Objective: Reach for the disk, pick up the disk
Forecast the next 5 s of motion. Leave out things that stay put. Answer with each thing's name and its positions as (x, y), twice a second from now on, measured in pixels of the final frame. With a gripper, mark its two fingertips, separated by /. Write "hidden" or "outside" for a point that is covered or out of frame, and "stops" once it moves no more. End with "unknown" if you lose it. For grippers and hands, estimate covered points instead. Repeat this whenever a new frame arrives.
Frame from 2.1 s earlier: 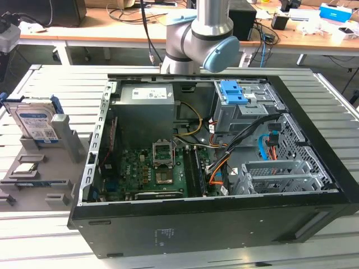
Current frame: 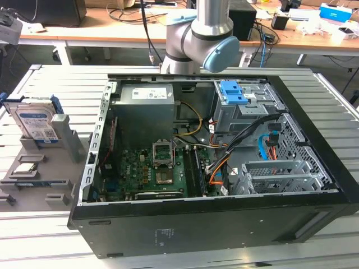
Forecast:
gripper: outside outside outside outside outside outside outside (3, 94)/outside (10, 90)/outside (16, 93)/(6, 106) (21, 94)/(11, 107)

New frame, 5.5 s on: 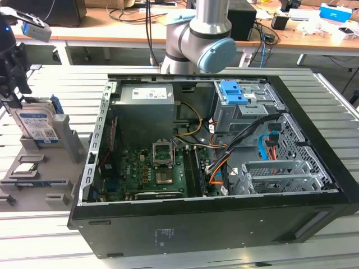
gripper: (24, 96)/(15, 109) (26, 100)/(17, 113) (28, 104)/(20, 117) (29, 107)/(22, 120) (30, 109)/(22, 122) (28, 109)/(21, 123) (28, 110)/(21, 122) stops

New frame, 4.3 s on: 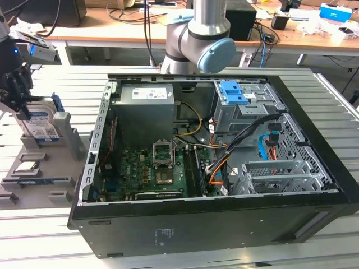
hard disk in blue caddy: (42, 121) (42, 121) (40, 119) (39, 116) (37, 113) (35, 109) (33, 106) (32, 102) (29, 98) (27, 93) (25, 89)
gripper: (27, 113)/(23, 121) (27, 113)/(23, 121) (26, 111)/(22, 119) (24, 107)/(19, 115) (22, 104)/(18, 112) (21, 101)/(15, 109) (19, 98)/(14, 106) (16, 93)/(11, 101) (14, 89)/(8, 97) (11, 84)/(5, 92) (7, 77)/(1, 85)

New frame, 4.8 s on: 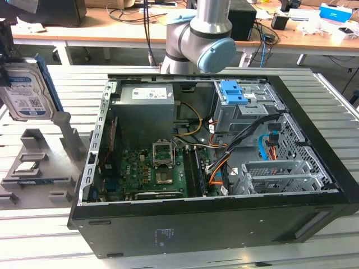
hard disk in blue caddy: (26, 90) (24, 86) (22, 81) (19, 76) (17, 72) (14, 67) (12, 63) (10, 56) (7, 49) (5, 43) (3, 39)
gripper: (9, 80)/(3, 88) (5, 74)/outside (3, 71)/outside (1, 66)/outside outside outside outside outside outside outside outside

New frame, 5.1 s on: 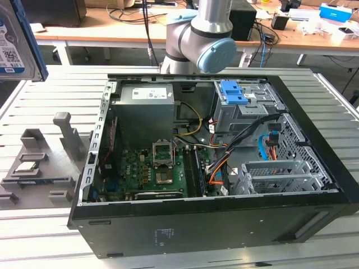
hard disk in blue caddy: (3, 39) (2, 34) (4, 32) (11, 32) (18, 32) (25, 32) (36, 33) (51, 33) (61, 33) (72, 33) (89, 34)
gripper: outside outside outside outside outside (3, 18)/outside (15, 18)/(8, 24) (29, 18)/(23, 25) (41, 19)/(35, 25) (54, 19)/(48, 25) (71, 19)/(67, 25)

